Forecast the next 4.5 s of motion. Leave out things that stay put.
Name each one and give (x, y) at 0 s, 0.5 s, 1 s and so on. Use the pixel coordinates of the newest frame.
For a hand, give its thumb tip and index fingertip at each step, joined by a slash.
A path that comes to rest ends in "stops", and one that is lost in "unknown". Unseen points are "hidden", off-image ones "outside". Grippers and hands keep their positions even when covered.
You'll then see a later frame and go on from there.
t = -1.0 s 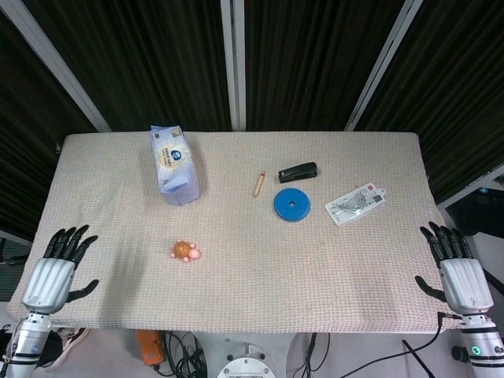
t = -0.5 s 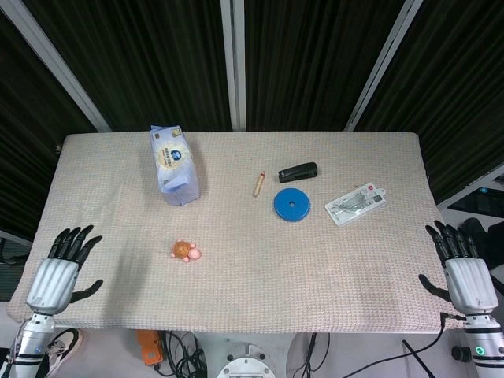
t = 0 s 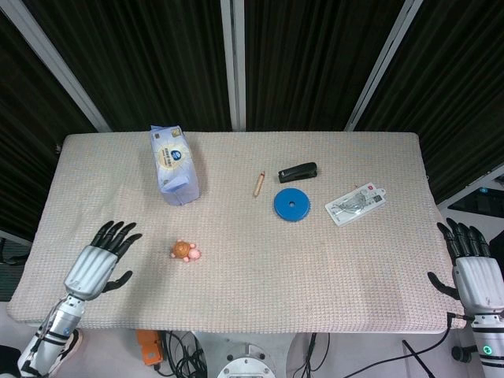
left robot hand: (131, 272)/(141, 235) (176, 263)/(190, 235) (177, 261)/(188, 240) (179, 258)/(184, 246) (181, 258)/(183, 248) (179, 260)/(188, 242) (181, 259)/(185, 245) (179, 258)/(182, 243) (155, 260)/(165, 225) (98, 260)/(99, 213)
right robot hand: (429, 273)/(439, 224) (428, 275)/(436, 225) (427, 275)/(435, 225) (425, 274)/(434, 224) (427, 274)/(435, 224) (425, 273)/(434, 224) (424, 271)/(432, 223) (423, 270)/(432, 222) (420, 272)/(428, 223) (413, 273)/(419, 224)

